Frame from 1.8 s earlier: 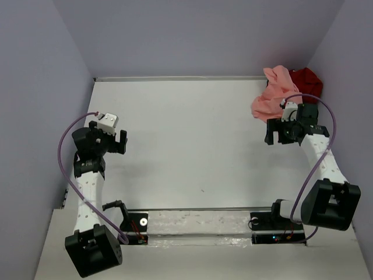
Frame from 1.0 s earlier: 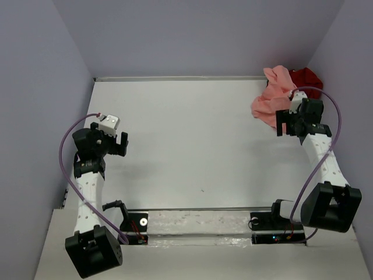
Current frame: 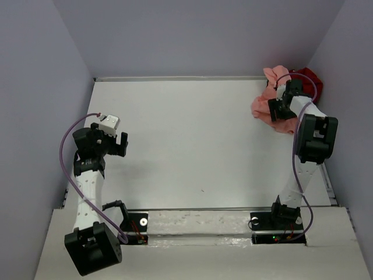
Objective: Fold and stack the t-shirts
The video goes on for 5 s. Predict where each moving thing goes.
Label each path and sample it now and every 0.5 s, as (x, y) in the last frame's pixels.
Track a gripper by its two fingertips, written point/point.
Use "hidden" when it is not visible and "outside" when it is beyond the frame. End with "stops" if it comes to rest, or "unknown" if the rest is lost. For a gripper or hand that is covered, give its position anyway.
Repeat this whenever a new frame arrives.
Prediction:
pink t-shirt: (279, 102) (278, 102) (277, 103) (250, 105) (203, 124) (226, 140) (233, 142) stops
robot's left gripper: (108, 136)/(127, 142) (108, 136)/(127, 142) (107, 135)/(126, 141) (107, 136)/(125, 142) (105, 136)/(124, 141) (105, 135)/(124, 141) (109, 133)/(128, 140) (146, 117)/(157, 128) (169, 112)/(178, 121) (181, 116)/(189, 121) (184, 114)/(191, 119)
robot's right gripper: (272, 121)/(285, 119) (276, 122)/(281, 121) (277, 123)/(277, 123) (235, 102)/(235, 102) (206, 103)/(206, 103) (250, 108)/(257, 103) (248, 122)/(265, 110) (251, 139)/(268, 128) (256, 143)/(275, 134) (256, 144)/(275, 136) (255, 146)/(273, 138)

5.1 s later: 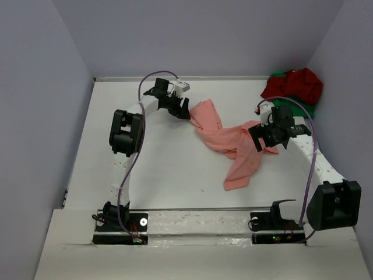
pink t-shirt: (234, 142) (234, 142) (228, 140) (199, 131) (184, 135) (181, 135) (181, 135) (180, 136) (184, 135) (190, 122) (190, 110)
robot's left gripper: (185, 114)/(192, 118) (196, 119)/(196, 119) (179, 115)/(179, 115) (145, 90)/(145, 90) (132, 126)/(132, 126) (126, 128)/(126, 128) (125, 128)/(125, 128) (126, 129)/(126, 129) (123, 122)/(123, 122) (107, 102)/(107, 102) (102, 92)/(102, 92)
robot's right gripper: (256, 146)/(274, 138) (255, 146)/(273, 138) (253, 147)/(271, 138) (250, 146)/(267, 138) (242, 147)/(256, 140) (223, 125)/(230, 122) (206, 141)/(211, 137) (203, 144)/(203, 144) (214, 132)/(214, 132) (245, 108)/(245, 108) (252, 95)/(252, 95)

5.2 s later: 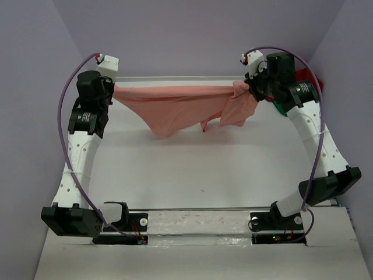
pink t-shirt: (188, 106) (188, 111) (190, 113) (186, 119) (183, 125) (183, 125) (183, 125) (183, 125) (183, 126) (188, 127) (193, 129)
robot's left gripper: (100, 87)/(100, 87) (99, 90)/(99, 90) (95, 86)/(95, 86) (109, 92)/(109, 92) (107, 90)/(123, 94) (101, 93)/(122, 98) (95, 113)/(115, 118) (93, 116)/(113, 121) (95, 118)/(115, 123) stops
robot's right gripper: (253, 89)/(253, 89) (255, 97)/(255, 97) (262, 91)/(262, 91) (241, 103)/(242, 103) (227, 105)/(241, 93) (231, 112)/(234, 109) (220, 120)/(224, 117) (213, 116)/(218, 113) (213, 122)/(217, 118) (214, 122)/(214, 122) (222, 110)/(222, 110)

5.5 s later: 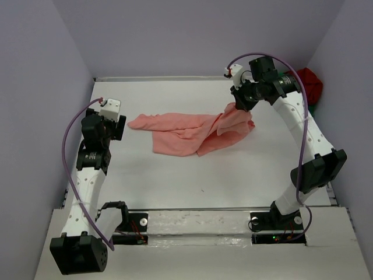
robot's left gripper: (96, 120)/(116, 124) (106, 121)/(124, 126) (141, 138)/(148, 145) (157, 147)/(161, 155) (158, 148)/(163, 156) (160, 148)/(165, 160) (163, 147)/(167, 156) (166, 151)/(166, 151) (153, 131)/(153, 131) (130, 123)/(130, 123) (128, 119)/(128, 119)
robot's right gripper: (236, 107)/(236, 107) (239, 98)/(239, 98) (234, 101)/(234, 101) (234, 102)/(234, 102) (234, 102)/(234, 102) (235, 102)/(235, 102) (234, 103)/(234, 103) (234, 104)/(234, 104) (237, 108)/(237, 108) (248, 109)/(248, 109) (248, 109)/(248, 109)

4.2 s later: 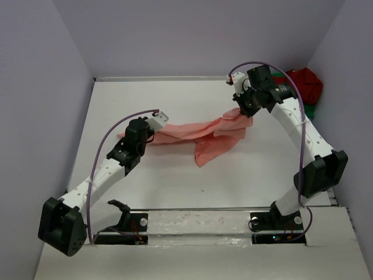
robot's left gripper: (138, 124)/(138, 124) (129, 123)/(129, 123) (130, 121)/(130, 121) (140, 131)/(140, 131) (143, 120)/(143, 120) (134, 111)/(146, 123) (143, 123)/(146, 126) (146, 136)/(147, 137) (145, 138)/(147, 139) (143, 133)/(149, 139) (145, 138)/(149, 143)
robot's right gripper: (241, 112)/(241, 112) (250, 108)/(250, 108) (243, 111)/(243, 111) (239, 114)/(239, 114) (238, 116)/(238, 116) (237, 116)/(237, 116) stops

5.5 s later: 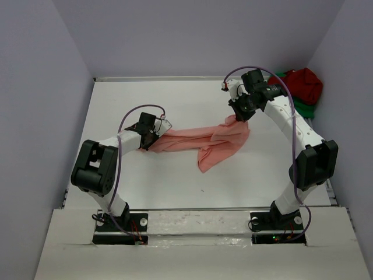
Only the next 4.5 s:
pink t-shirt: (200, 141) (200, 140) (199, 139) (199, 139) (200, 139) (199, 137) (197, 129) (196, 121) (199, 115) (199, 114)
robot's left gripper: (145, 142)/(145, 143) (144, 140)/(144, 140) (139, 121)/(139, 121) (141, 125)/(141, 125) (142, 126)/(142, 126) (138, 119)/(138, 119) (124, 95)/(124, 95) (122, 95)/(122, 95) (116, 91)/(116, 91) (107, 90)/(107, 90)
robot's right gripper: (237, 119)/(237, 119) (237, 119)/(237, 119) (238, 120)/(238, 120) (238, 120)/(238, 120) (239, 120)/(239, 120) (241, 120)/(241, 120) (246, 105)/(246, 105) (250, 91)/(250, 91) (260, 80)/(260, 80) (280, 79)/(280, 79)

